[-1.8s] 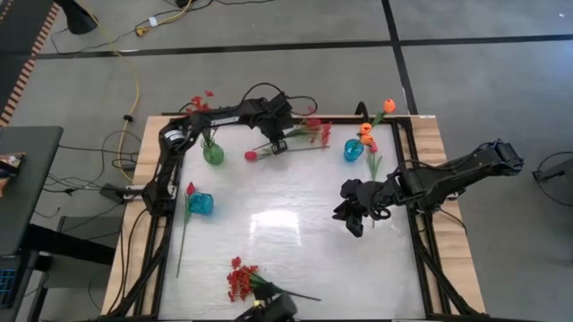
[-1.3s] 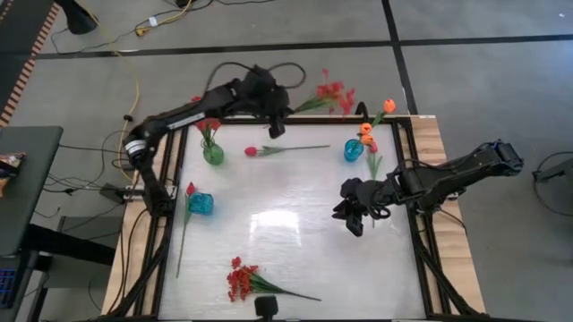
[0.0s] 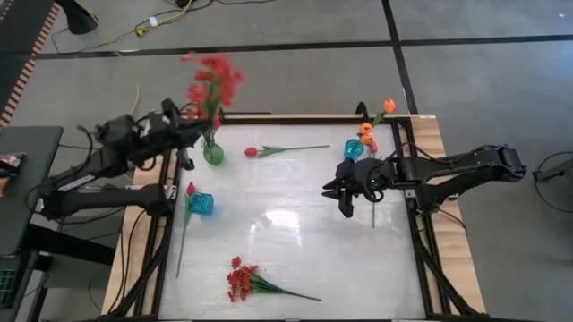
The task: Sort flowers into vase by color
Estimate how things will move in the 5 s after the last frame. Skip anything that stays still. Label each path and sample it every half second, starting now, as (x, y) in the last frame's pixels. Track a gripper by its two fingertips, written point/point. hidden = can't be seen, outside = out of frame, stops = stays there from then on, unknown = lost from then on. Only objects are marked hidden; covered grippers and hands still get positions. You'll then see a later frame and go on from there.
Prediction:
red flower bunch: (212, 89) (173, 78) (171, 83) (174, 88) (182, 91) (191, 93) (199, 97) (204, 104) (208, 112) stops
robot's left gripper: (211, 121)/(212, 121) (182, 113)/(182, 113) (187, 119)/(187, 119) (191, 122)/(191, 122) (194, 121)/(194, 121) (198, 121)/(198, 121) (204, 126)/(204, 126) (201, 125)/(206, 127) (207, 130)/(212, 133) (203, 134)/(209, 138) (204, 143)/(208, 147)

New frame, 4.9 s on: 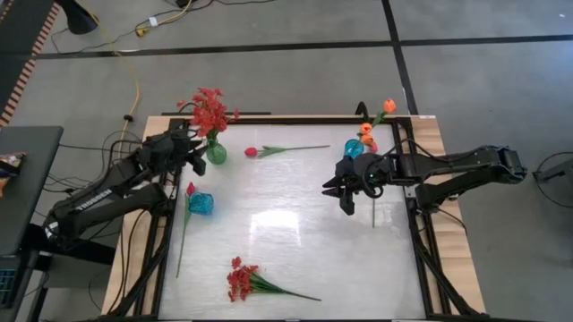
red flower bunch: (256, 283) (256, 283) (256, 283) (256, 283) (256, 283) (256, 283) (256, 283) (256, 283) (256, 283) (258, 295) (268, 261)
robot's left gripper: (203, 142)/(208, 147) (214, 155)/(217, 160) (229, 180)/(228, 186) (243, 193)/(241, 201) (251, 192)/(249, 200) (252, 197)/(249, 205) (252, 197)/(249, 205) (248, 198)/(247, 206) (249, 198)/(247, 206) (253, 198)/(251, 206) (254, 194)/(251, 202)
robot's right gripper: (322, 193)/(323, 187) (322, 194)/(323, 188) (322, 195)/(323, 188) (320, 196)/(320, 190) (314, 223)/(314, 216) (311, 275)/(310, 268) (310, 307)/(308, 299) (304, 308)/(302, 294) (299, 300)/(298, 288) (306, 291)/(306, 291) (315, 253)/(315, 253)

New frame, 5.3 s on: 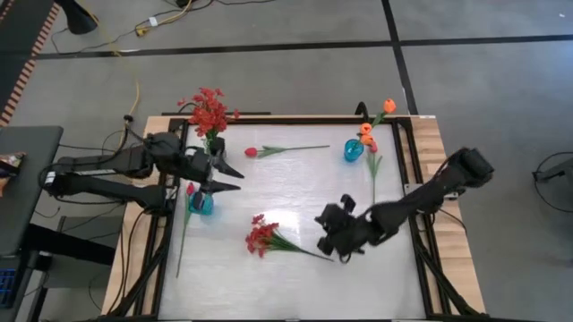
red flower bunch: (275, 241) (275, 241) (275, 241) (275, 238) (275, 231) (282, 198) (294, 149) (295, 134) (289, 133) (285, 134) (282, 135)
robot's left gripper: (244, 178)/(241, 187) (248, 176)/(245, 184) (255, 182)/(252, 191) (255, 185)/(251, 193) (252, 183)/(248, 192) (248, 182)/(244, 191) (260, 178)/(257, 187) (283, 163)/(282, 170) (299, 159)/(298, 166) stops
robot's right gripper: (316, 220)/(316, 220) (303, 245)/(307, 234) (302, 262)/(306, 249) (302, 255)/(306, 245) (303, 252)/(303, 252) (312, 219)/(313, 218) (315, 173)/(315, 173) (306, 165)/(306, 164) (301, 164)/(301, 163) stops

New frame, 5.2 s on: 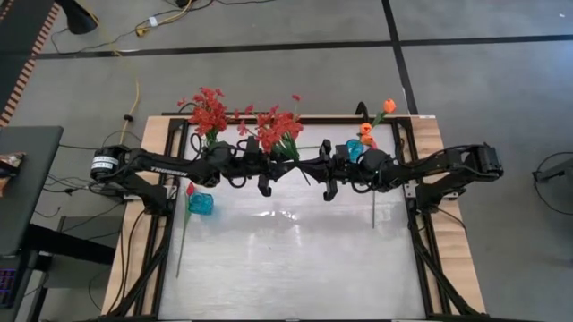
red flower bunch: (280, 135) (279, 135) (257, 128) (227, 119) (180, 105) (160, 102) (159, 106) (166, 106) (178, 106) (192, 110) (198, 114)
robot's left gripper: (299, 155)/(299, 162) (299, 158)/(299, 159) (285, 154)/(285, 154) (242, 139)/(242, 139) (201, 128)/(201, 128) (180, 122)/(181, 122) (184, 125)/(184, 125) (186, 123)/(186, 123) (195, 122)/(195, 122) (201, 129)/(201, 129) (208, 134)/(208, 134)
robot's right gripper: (297, 163)/(297, 163) (297, 164)/(297, 158) (297, 166)/(297, 153) stops

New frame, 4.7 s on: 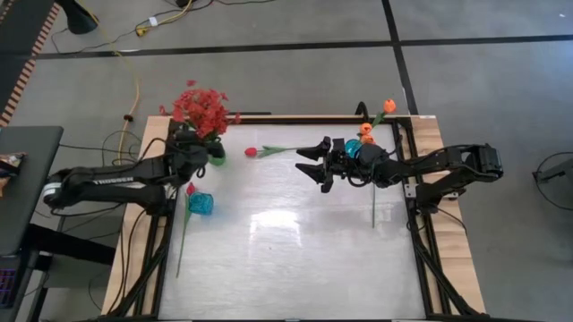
red flower bunch: (211, 117) (212, 119) (215, 122) (219, 125) (223, 129) stops
red flower bunch: (197, 113) (198, 114) (201, 120) (205, 128) (209, 133) (214, 131) stops
green glass vase: (216, 154) (216, 154) (218, 156) (221, 158) (224, 159) (227, 159) stops
robot's left gripper: (205, 132)/(205, 132) (206, 133)/(207, 133) (208, 137)/(216, 139) (211, 147)/(217, 151) (213, 150)/(219, 155) (211, 147)/(217, 152) (214, 152)/(220, 157) (221, 172)/(224, 178) (225, 178)/(227, 185) (222, 186)/(223, 193) (223, 186)/(223, 190)
robot's right gripper: (295, 163)/(296, 151) (295, 163)/(296, 151) (295, 164)/(296, 151) (295, 165)/(296, 152) (295, 165)/(296, 152) (295, 165)/(296, 152) (293, 171)/(295, 158) (293, 181)/(295, 166) (292, 175)/(296, 161) (286, 164)/(289, 151) (293, 157)/(295, 145)

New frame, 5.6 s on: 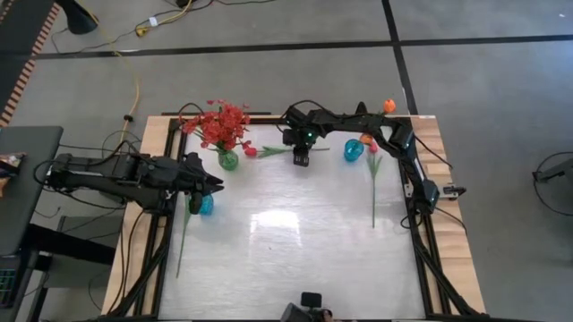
pink tulip: (278, 150) (278, 134) (276, 104) (267, 73) (246, 101) (232, 135) (224, 145) (222, 144) (220, 149) (218, 157) (216, 164)
robot's left gripper: (223, 183)/(223, 187) (222, 182)/(223, 186) (218, 174)/(218, 179) (219, 161)/(219, 166) (243, 152)/(244, 162) (241, 147)/(242, 160) (242, 158)/(240, 172) (241, 160)/(239, 169) (240, 161)/(240, 163) (239, 164)/(239, 164) (219, 184)/(219, 184)
robot's right gripper: (299, 155)/(299, 150) (300, 147)/(300, 147) (297, 115)/(297, 115) (287, 89)/(287, 89) (268, 122)/(268, 122) (251, 160)/(251, 160) (244, 164)/(244, 164) (245, 165)/(245, 165) (245, 165)/(245, 165) (245, 169)/(245, 162) (252, 182)/(252, 164)

